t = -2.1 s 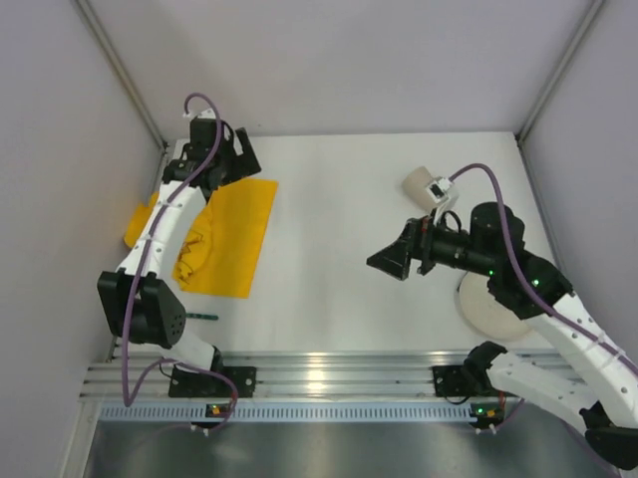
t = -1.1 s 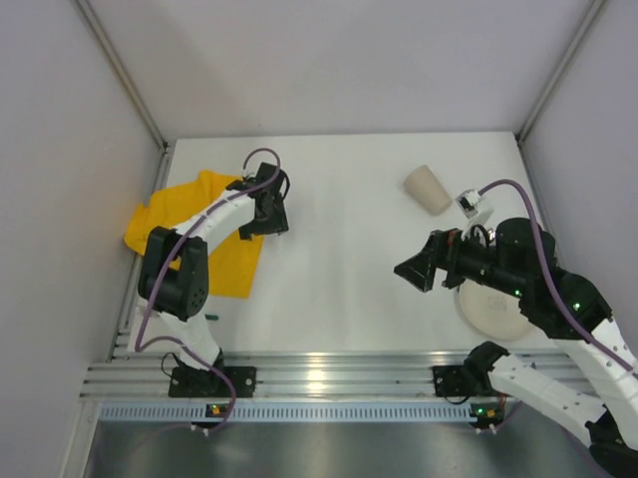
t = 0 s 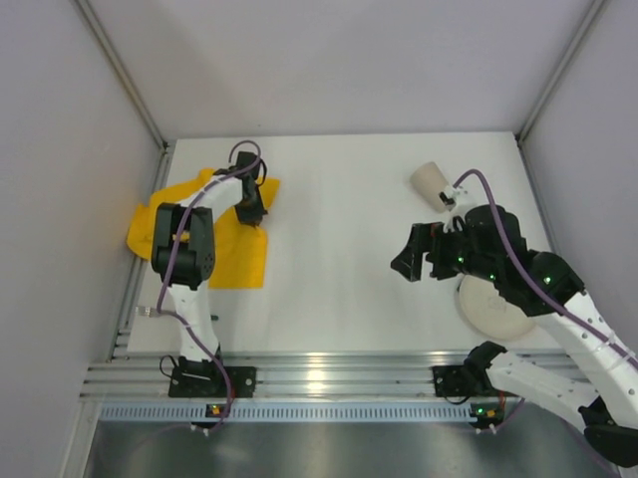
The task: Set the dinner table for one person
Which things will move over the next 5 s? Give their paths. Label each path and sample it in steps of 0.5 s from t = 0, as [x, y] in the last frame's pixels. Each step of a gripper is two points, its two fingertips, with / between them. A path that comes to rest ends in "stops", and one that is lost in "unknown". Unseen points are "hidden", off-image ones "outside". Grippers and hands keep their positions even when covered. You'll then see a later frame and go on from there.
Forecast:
yellow placemat: [207, 228] [274, 230] [323, 235] stops
beige cup: [433, 187] [437, 185] [441, 183] [445, 181] [449, 180] [452, 180] [452, 181] [452, 200] [443, 208] [440, 212] [433, 226]
robot's left gripper: [257, 225]/[257, 225] [361, 212]/[372, 208] [347, 222]/[379, 214] [289, 264]/[321, 258] [304, 271]/[334, 264] [291, 240]/[318, 229] [292, 238]/[318, 226] [297, 240]/[321, 228] [298, 243]/[322, 231] [295, 257]/[319, 244] [295, 255]/[319, 244]
robot's right gripper: [393, 262]/[426, 256] [405, 264]/[439, 258] [414, 265]/[450, 259] [404, 179]/[443, 177] [419, 153]/[450, 160] [437, 158]/[467, 166] [439, 159]/[466, 166] [459, 173]/[459, 173] [440, 163]/[468, 170] [407, 182]/[437, 189] [421, 214]/[447, 217]

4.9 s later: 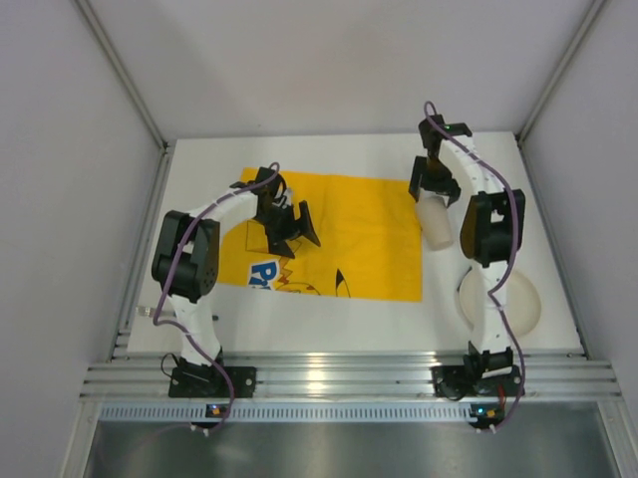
beige cup: [435, 222] [426, 237] [427, 208] [407, 203] [398, 182] stops
cream plate: [499, 302] [499, 302] [499, 302] [499, 302] [499, 302] [499, 302] [499, 302] [499, 302] [499, 302] [494, 306] [494, 269]
robot's left gripper: [295, 256]/[319, 244] [296, 255]/[319, 243] [293, 254]/[317, 243] [286, 242]/[312, 231] [276, 238]/[303, 227] [269, 237]/[298, 226] [269, 236]/[298, 225] [272, 236]/[300, 226] [274, 241]/[302, 231] stops
robot's right gripper: [419, 202]/[446, 206] [440, 221]/[441, 221] [443, 191]/[444, 192] [425, 188]/[426, 188] [415, 170]/[416, 170] [412, 171]/[414, 171] [400, 167]/[433, 171] [439, 220]/[475, 231] [441, 281]/[462, 290] [456, 293]/[457, 293] [468, 253]/[469, 253]

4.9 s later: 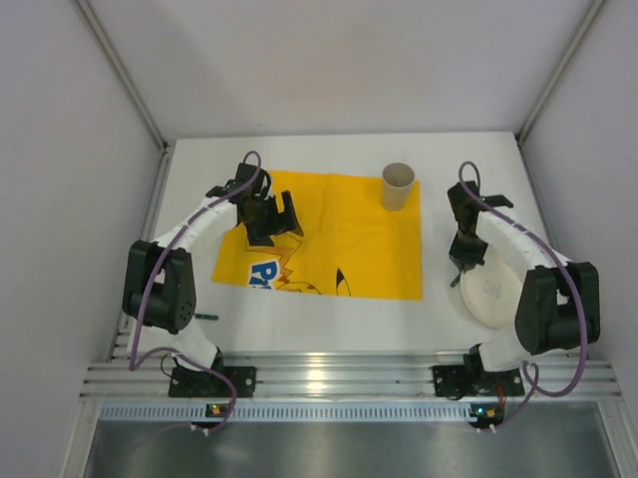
cream plate: [500, 288] [451, 148] [335, 187] [334, 214] [327, 230] stops
green-handled fork: [176, 314] [176, 314] [176, 314] [176, 314] [176, 314] [176, 314] [176, 314] [176, 314] [174, 281] [226, 223] [260, 212]
robot's left gripper: [274, 244]/[302, 234] [251, 225]/[281, 213] [209, 226]/[239, 208] [207, 242]/[237, 223] [188, 273]/[213, 249] [169, 311]/[188, 280] [184, 335]/[194, 305] [184, 326]/[190, 300] [181, 297]/[182, 296] [226, 199]/[227, 199] [259, 216]/[261, 216]
robot's right gripper: [466, 270]/[466, 270] [415, 143]/[415, 143] [306, 202]/[306, 201] [307, 235]/[307, 235] [289, 253]/[305, 245] [292, 232]/[322, 219] [313, 237]/[343, 226] [314, 240]/[344, 230] [318, 236]/[349, 226] [353, 225]/[387, 221] [411, 227]/[446, 235]

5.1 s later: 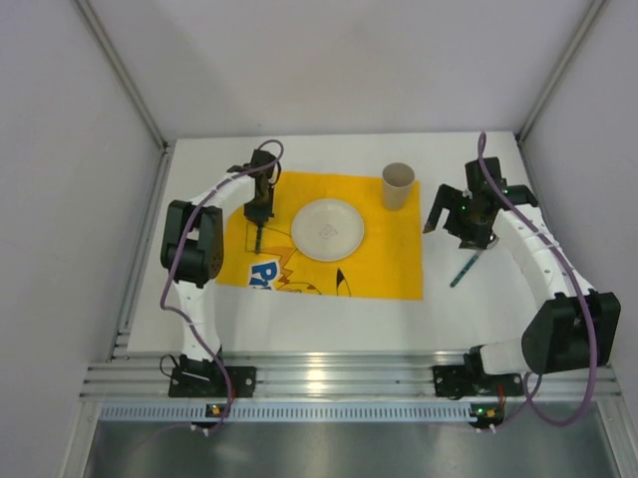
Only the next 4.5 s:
green-handled spoon: [476, 257] [476, 257] [476, 257] [466, 253] [394, 243] [379, 246] stops
robot's left gripper: [260, 224]/[261, 224] [246, 223]/[266, 224] [246, 234]/[265, 231] [247, 236]/[267, 233] [241, 236]/[273, 229] [237, 237]/[269, 229] [235, 238]/[267, 231] [236, 238]/[267, 232] [256, 239]/[289, 235] [236, 232]/[274, 228]
robot's right gripper: [426, 231]/[459, 245] [459, 246]/[489, 267] [462, 258]/[484, 271] [482, 257]/[483, 258] [399, 236]/[400, 237] [378, 248]/[379, 248] [375, 244]/[392, 246] [360, 237]/[391, 237] [407, 204]/[445, 202] [443, 295]/[466, 293]

